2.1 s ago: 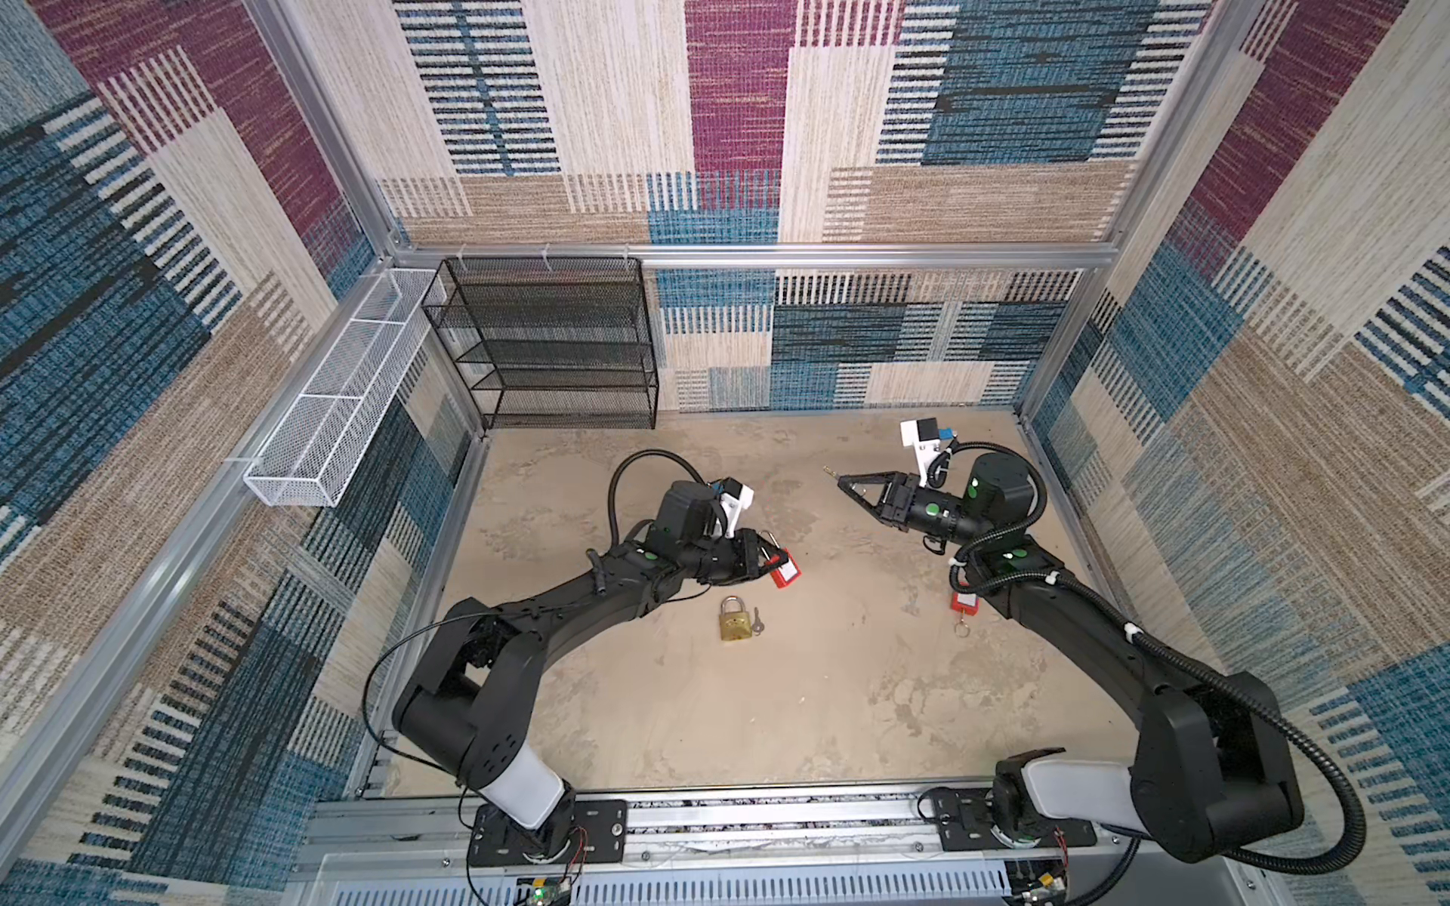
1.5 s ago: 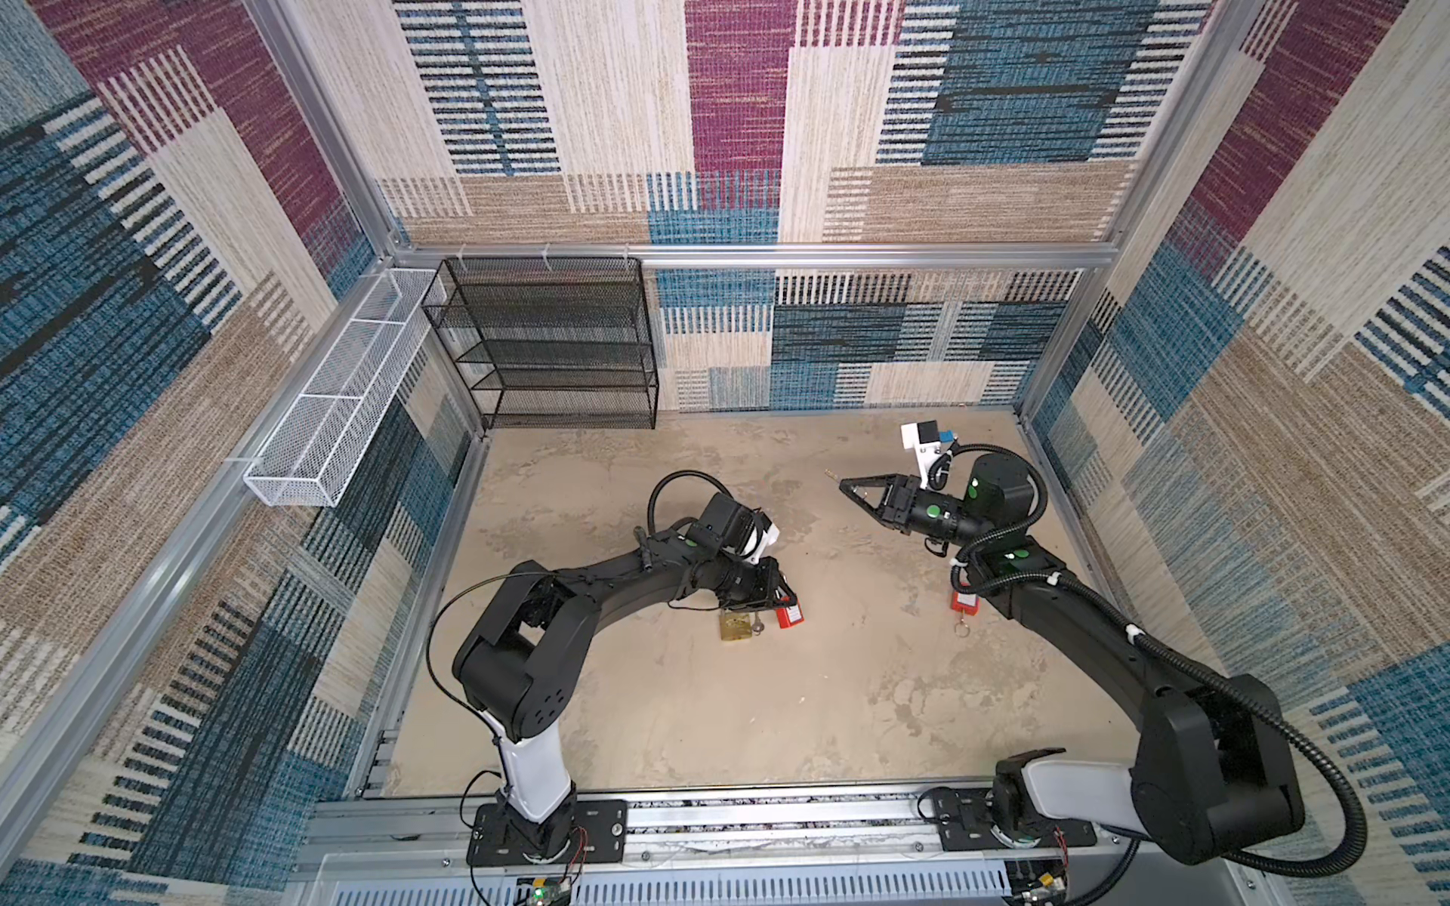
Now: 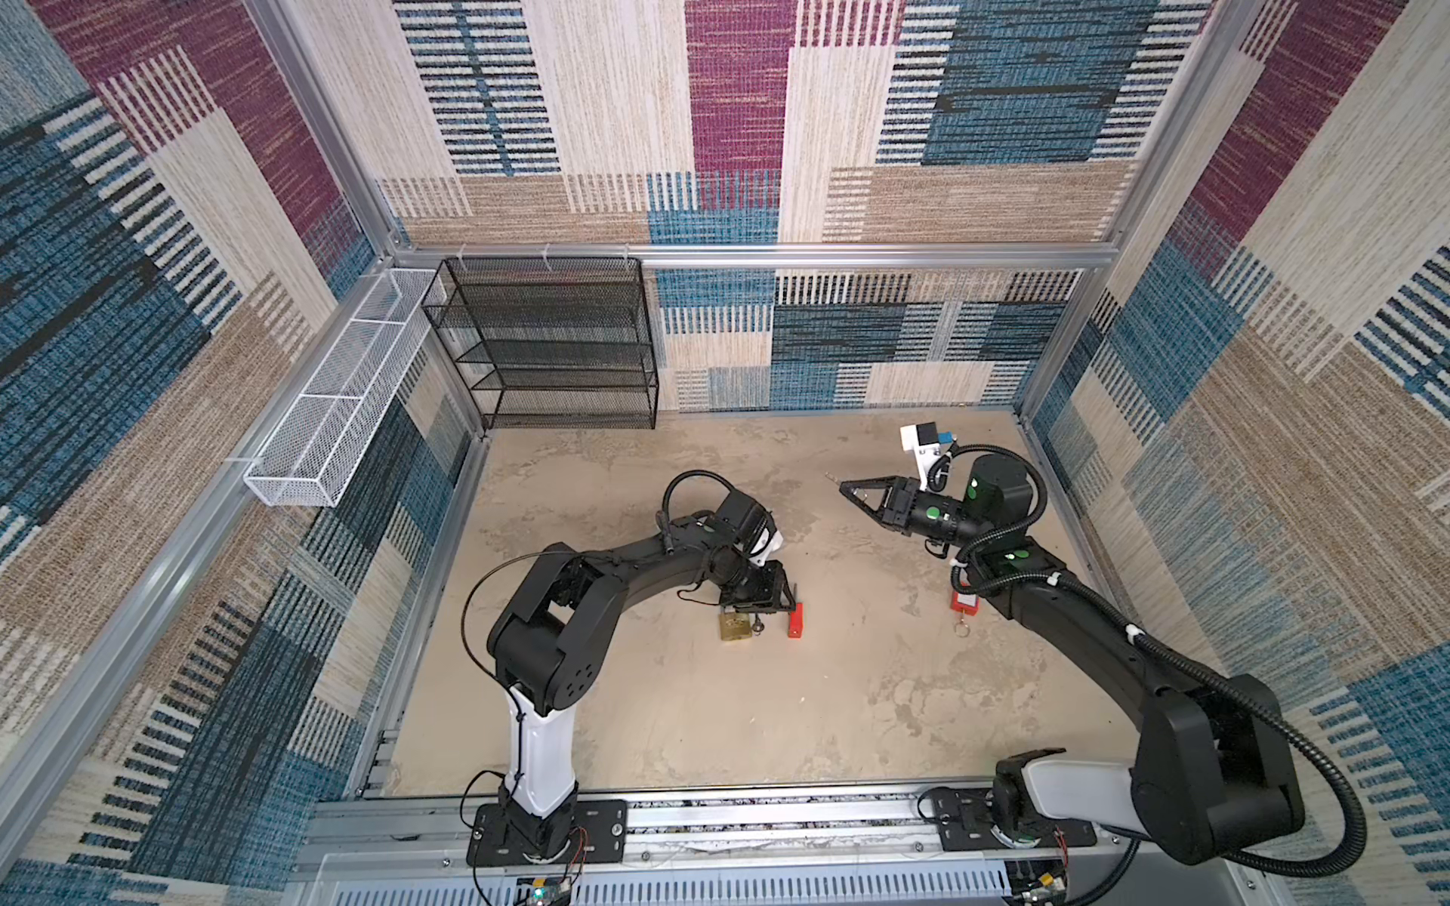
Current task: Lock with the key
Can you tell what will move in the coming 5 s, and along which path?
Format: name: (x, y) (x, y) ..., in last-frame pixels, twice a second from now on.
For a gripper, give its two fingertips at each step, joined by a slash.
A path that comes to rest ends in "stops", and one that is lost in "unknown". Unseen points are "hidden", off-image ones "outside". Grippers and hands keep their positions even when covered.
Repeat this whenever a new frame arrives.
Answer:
small silver key: (838, 485) (841, 488) (844, 491) (847, 492) (850, 493) (850, 492) (854, 494) (862, 494) (866, 499) stops
robot's left gripper: (778, 610)/(795, 608) (775, 599)/(797, 599) (786, 601)/(810, 602) (787, 610)/(807, 612) (795, 614)/(805, 613) (784, 613)/(801, 610) (779, 597)/(804, 594) (785, 583)/(815, 592) (778, 591)/(808, 601) (771, 590)/(801, 601) (770, 577)/(802, 586)
robot's right gripper: (842, 487)/(842, 487) (844, 488)/(844, 489) (847, 491)/(848, 492) (850, 495)/(851, 495) (853, 496)/(854, 497) (854, 493)/(855, 493) (857, 495)/(858, 495) (865, 496)/(866, 496) (869, 502)/(870, 502) stops

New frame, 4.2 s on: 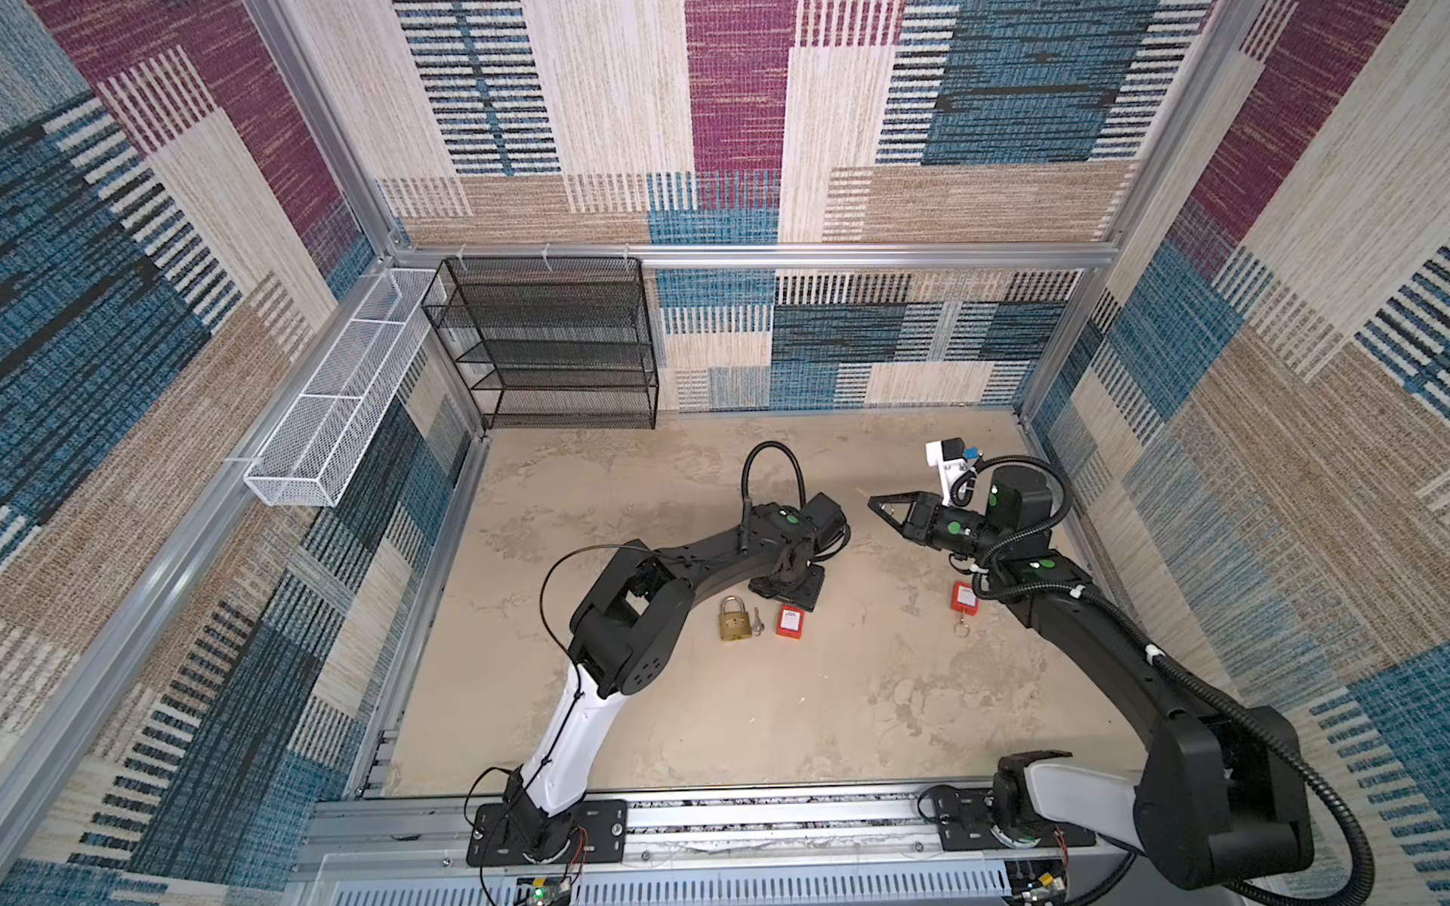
small silver key: (868, 501) (870, 504) (871, 529) (837, 594) (822, 607) (813, 612) (812, 617) stops
robot's left gripper: (775, 591)/(805, 602) (771, 586)/(802, 596) (767, 578)/(799, 587) (757, 595)/(789, 600) stops
robot's right gripper: (871, 501)/(872, 502) (872, 500)/(873, 501) (875, 529)/(877, 530) (844, 603)/(846, 604) (829, 607)/(830, 608) (817, 619)/(819, 620) (813, 613)/(828, 630) (828, 607)/(850, 630) (824, 588)/(847, 611) (816, 597)/(837, 618) (808, 610)/(828, 630)

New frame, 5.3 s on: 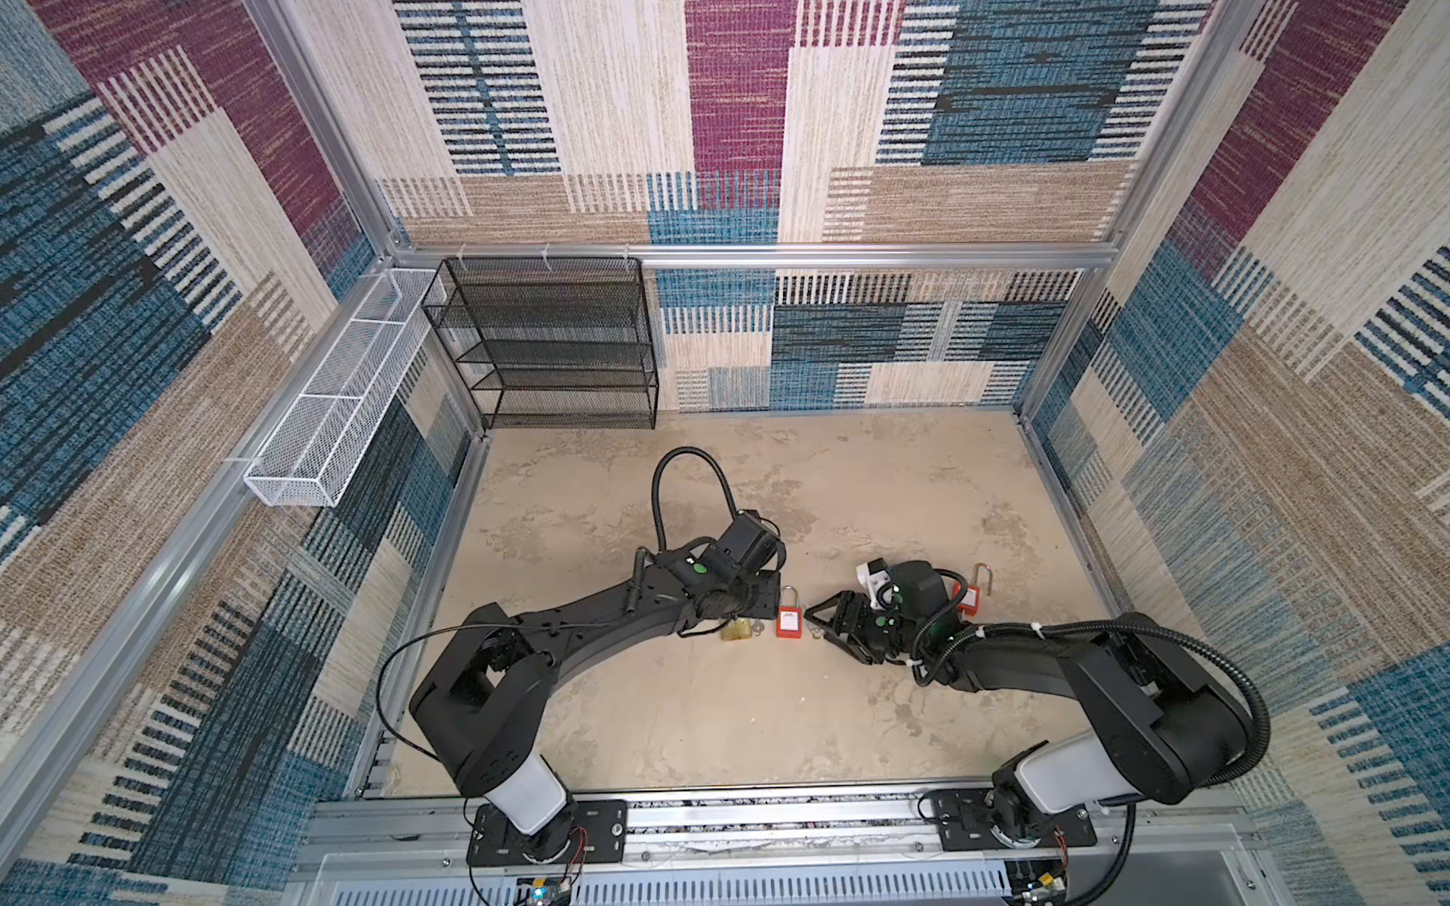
red padlock: (967, 596) (967, 596) (967, 596) (967, 596) hidden hidden hidden (802, 566) (773, 581) (765, 573) (762, 564)
robot's left gripper: (748, 593)/(778, 596) (747, 592)/(778, 595) (758, 588)/(789, 591) (759, 589)/(790, 592) (757, 593)/(788, 596) (755, 596)/(786, 599) (752, 590)/(781, 586) (747, 579)/(772, 570) (753, 577)/(777, 567) (759, 570)/(774, 563) (771, 560)/(777, 557)
robot's right gripper: (806, 615)/(824, 635) (831, 574)/(852, 592) (931, 555)/(968, 567) (947, 580)/(987, 592) (947, 596)/(981, 607) (944, 592)/(966, 600) (890, 579)/(911, 582) (797, 584)/(815, 579) (762, 592)/(777, 584) (758, 587)/(773, 578) (760, 581)/(775, 571)

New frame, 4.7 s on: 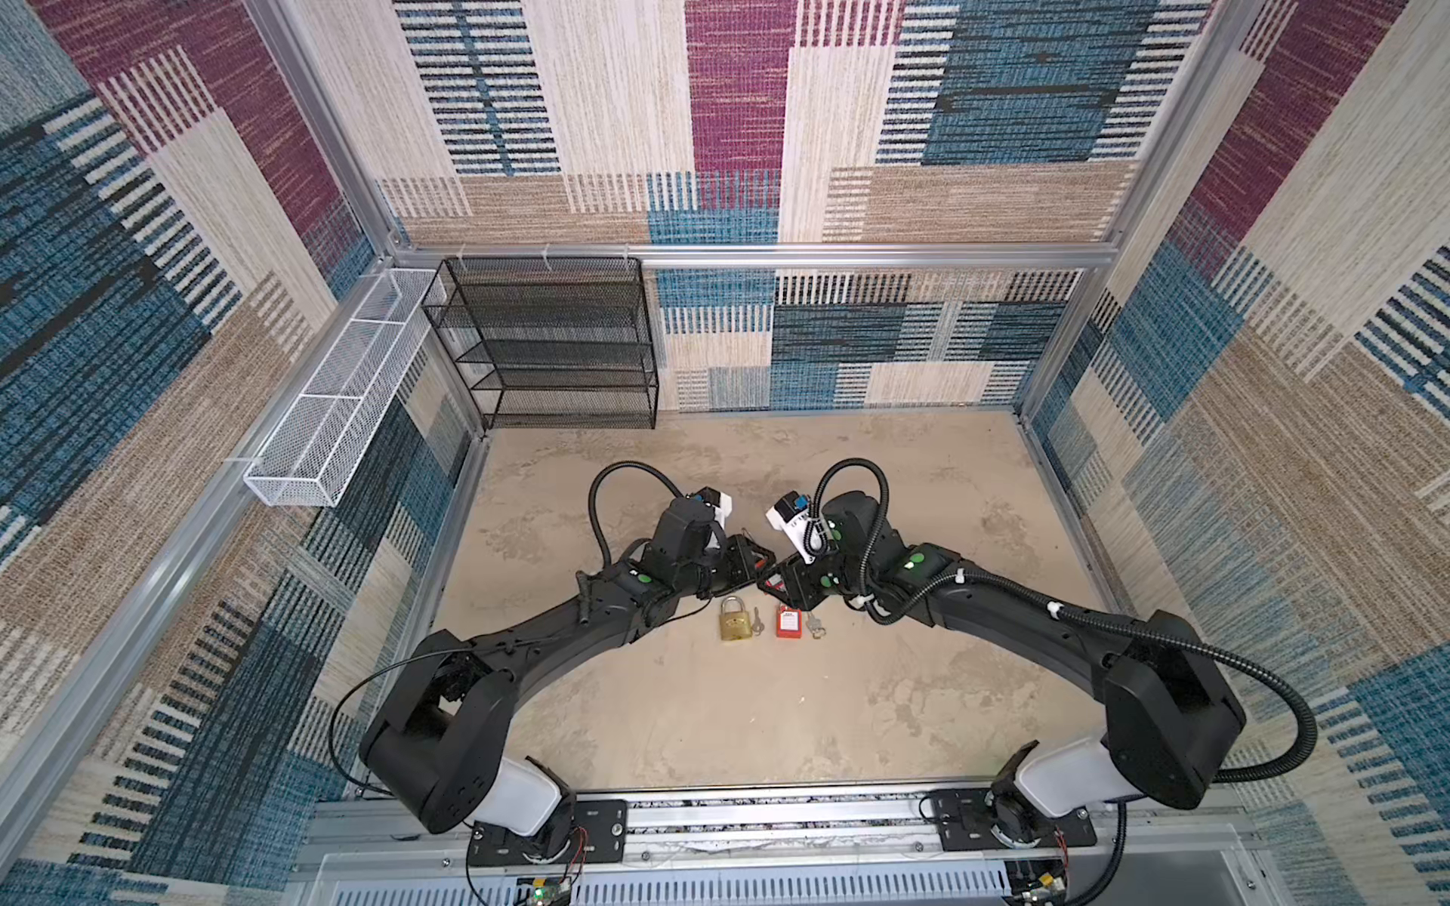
red padlock: (764, 569) (761, 561) (747, 542) (717, 504) (688, 465) (681, 459) (681, 462) (680, 464) (687, 466) (687, 476) (682, 484)
robot's left gripper: (765, 564)/(775, 559) (769, 557)/(775, 554) (735, 515)/(741, 512) (661, 479)/(665, 475) (675, 448)/(677, 445) (675, 442)/(676, 439) (676, 446)/(677, 444) (673, 452)/(675, 448) (642, 469)/(647, 462) (627, 471)/(631, 462) (639, 465)/(641, 458)
robot's right gripper: (758, 583)/(773, 573) (757, 580)/(777, 565) (764, 542)/(793, 524) (746, 488)/(760, 490) (717, 464)/(723, 472) (691, 468)/(695, 476) (688, 460)/(689, 464) (686, 461)/(687, 463) (701, 454)/(702, 457) (700, 475)/(701, 478) (695, 483)/(696, 486)

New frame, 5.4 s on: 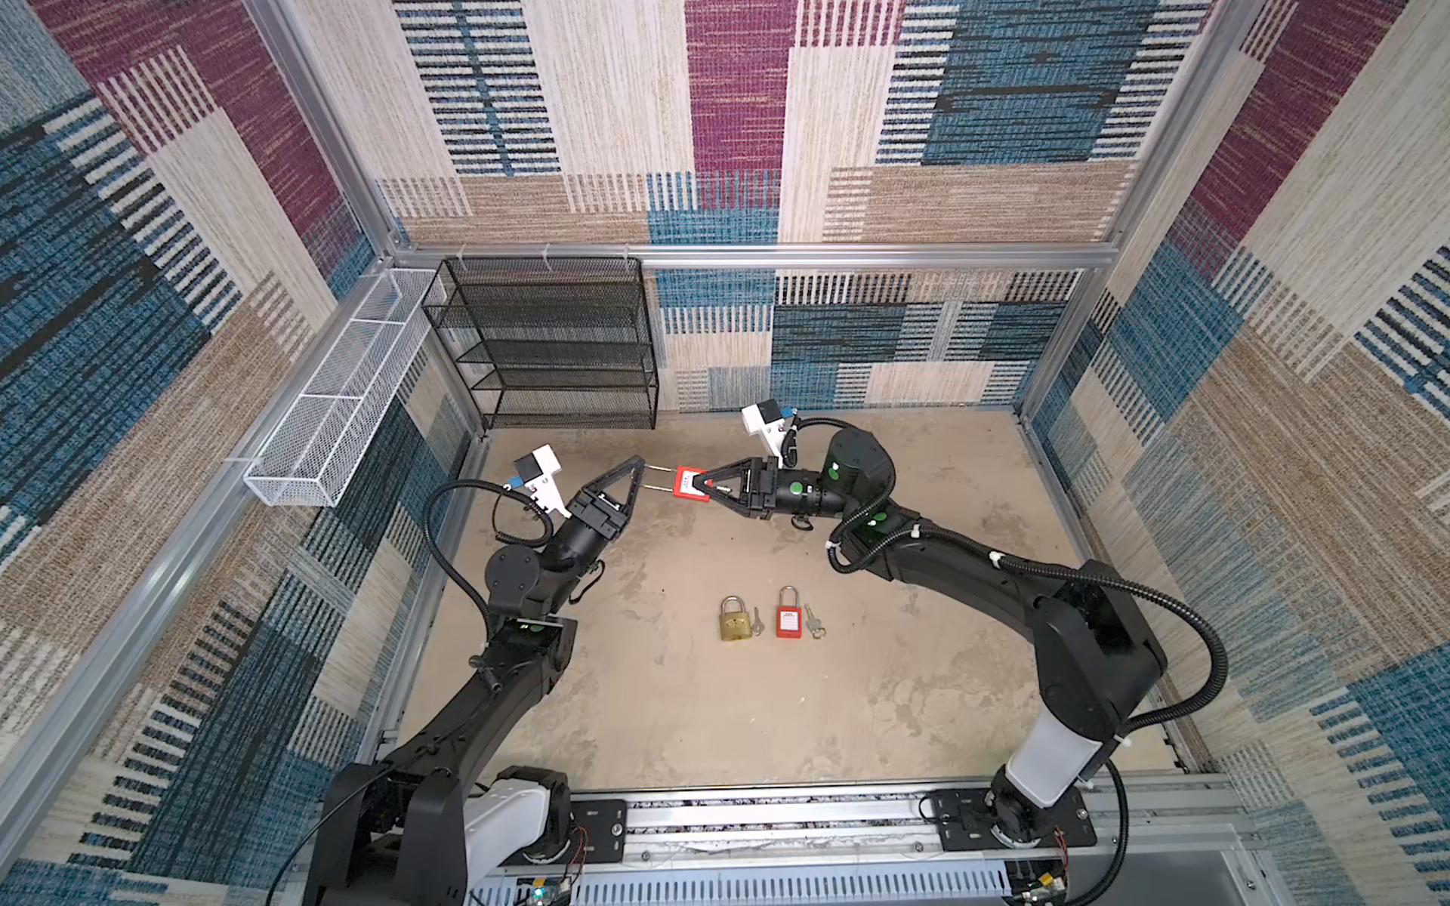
robot's left gripper: (640, 463)/(640, 460) (639, 461)/(639, 461) (639, 459)/(639, 458) (642, 454)/(642, 454) (652, 461)/(652, 458) (666, 471)/(667, 466) stops

